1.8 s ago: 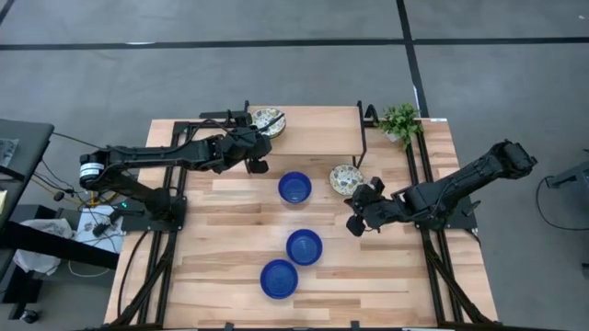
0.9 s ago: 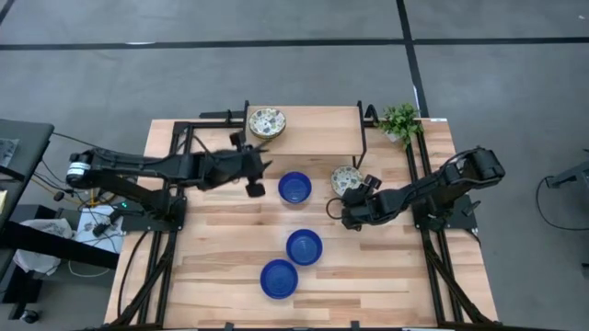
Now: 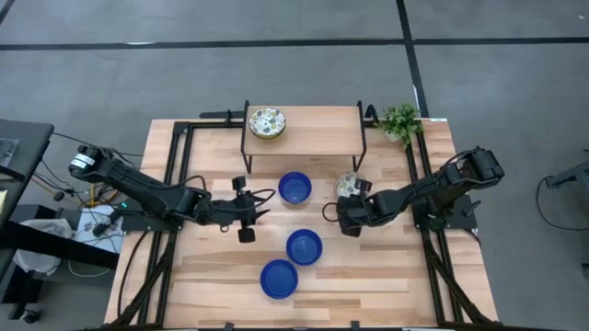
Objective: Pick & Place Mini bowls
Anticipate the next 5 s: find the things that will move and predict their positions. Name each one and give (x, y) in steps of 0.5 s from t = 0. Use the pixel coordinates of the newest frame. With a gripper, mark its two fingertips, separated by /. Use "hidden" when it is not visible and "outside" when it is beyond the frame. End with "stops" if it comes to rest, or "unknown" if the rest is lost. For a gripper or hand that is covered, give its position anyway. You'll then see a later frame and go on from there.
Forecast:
patterned white and yellow bowl: (351, 187) (338, 198) (326, 209) (318, 231) (314, 241) (310, 242) (307, 242) (306, 244) (304, 244) (304, 243) (304, 239)
robot's left gripper: (268, 200)/(269, 208) (267, 213)/(267, 221) (271, 214)/(269, 225) (290, 225)/(287, 235) (296, 236)/(291, 246) (297, 236)/(292, 246) (296, 243)/(290, 252) (294, 244)/(292, 249) stops
robot's right gripper: (346, 204)/(346, 203) (336, 215)/(336, 215) (327, 228)/(327, 228) (323, 249)/(323, 249) (322, 257)/(322, 257) (319, 258)/(319, 258) (316, 256)/(316, 256) (314, 254)/(314, 254) (314, 256)/(314, 255) (312, 253)/(311, 251) (310, 251)/(308, 247)

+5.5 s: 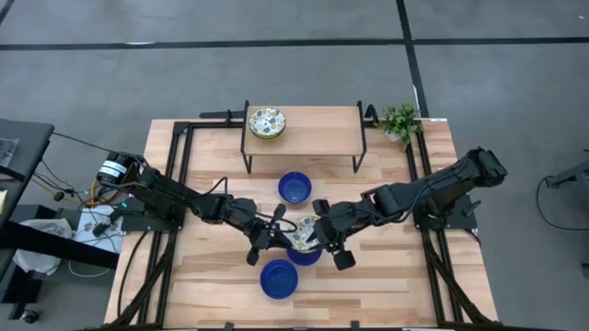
patterned white and yellow bowl: (304, 234) (306, 232) (307, 221) (294, 202) (278, 157) (261, 119) (261, 116) (264, 120) stops
robot's left gripper: (293, 247)/(293, 247) (294, 244)/(294, 244) (296, 234)/(296, 235) (283, 218)/(283, 218) (275, 174)/(275, 174) (264, 132)/(264, 132) (266, 134)/(266, 134) (267, 135)/(267, 136) (266, 133)/(268, 138) (267, 126)/(270, 133) (259, 150)/(263, 158)
robot's right gripper: (310, 249)/(308, 243) (324, 230)/(324, 230) (343, 219)/(343, 219) (345, 219)/(345, 219) (332, 218)/(332, 218) (325, 215)/(325, 215) stops

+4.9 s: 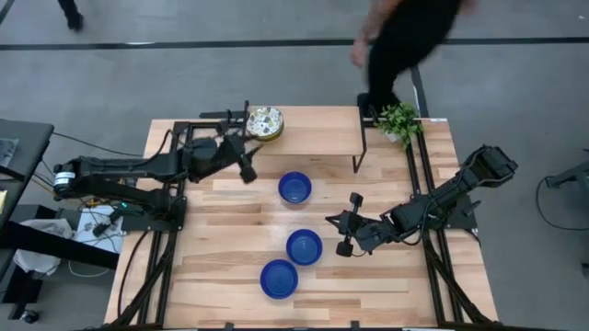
blue bowl: (304, 247) (304, 247) (304, 247) (304, 247) (304, 248) (305, 249) (307, 251) (311, 250) (311, 236) (308, 217) (306, 198)
robot's left gripper: (259, 137)/(263, 145) (261, 210)/(262, 218) (264, 228)/(264, 236) (266, 239)/(265, 247) stops
robot's right gripper: (326, 219)/(326, 219) (318, 226)/(319, 222) (312, 237)/(313, 230) (308, 246)/(308, 238) (304, 236)/(304, 230) (304, 238)/(305, 232) (306, 238)/(306, 232) (309, 235)/(309, 235) (309, 226)/(309, 226) (305, 204)/(305, 204) (307, 180)/(307, 180)

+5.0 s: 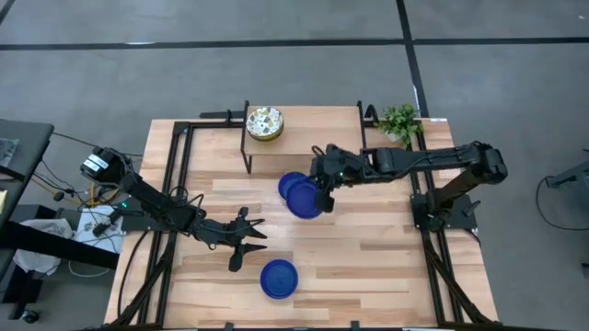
blue bowl: (306, 198) (314, 167) (322, 137) (329, 120) stops
robot's right gripper: (307, 180)/(307, 180) (312, 156)/(312, 156) (327, 125)/(327, 125) (339, 112)/(339, 112) (336, 116)/(337, 116) (336, 113)/(342, 110) (338, 114)/(343, 108) (345, 153)/(348, 147) (342, 173)/(344, 166) (337, 191)/(339, 183) (335, 199)/(335, 191)

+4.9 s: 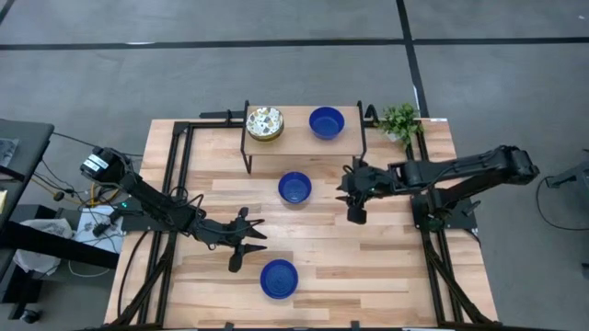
robot's right gripper: (337, 198)/(337, 191) (330, 201)/(331, 194) (326, 200)/(327, 193) (326, 200)/(327, 193) (324, 199)/(325, 191) (315, 207)/(316, 200) (307, 212)/(308, 205) (307, 210)/(308, 203) (307, 209)/(307, 202) (303, 206)/(303, 199) (297, 209)/(296, 202)

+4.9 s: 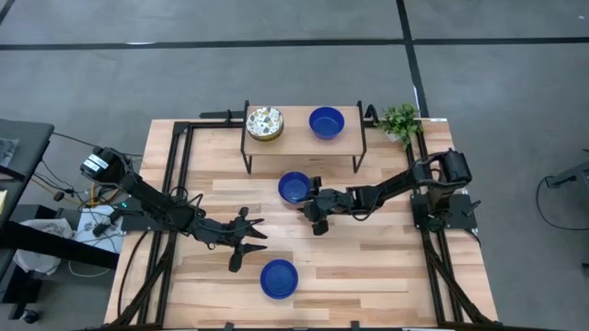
blue bowl: (294, 187) (294, 187) (294, 187) (296, 186) (298, 190) (302, 197) (305, 203) (313, 182) (321, 138) (324, 118) (326, 119)
robot's right gripper: (298, 209)/(297, 202) (300, 204)/(299, 197) (302, 206)/(301, 199) (302, 205)/(301, 199) (302, 203)/(302, 202) (302, 208)/(302, 208) (305, 217)/(305, 217) (313, 219)/(313, 218) (318, 147)/(318, 147) (315, 132)/(315, 132) (318, 132)/(318, 132)

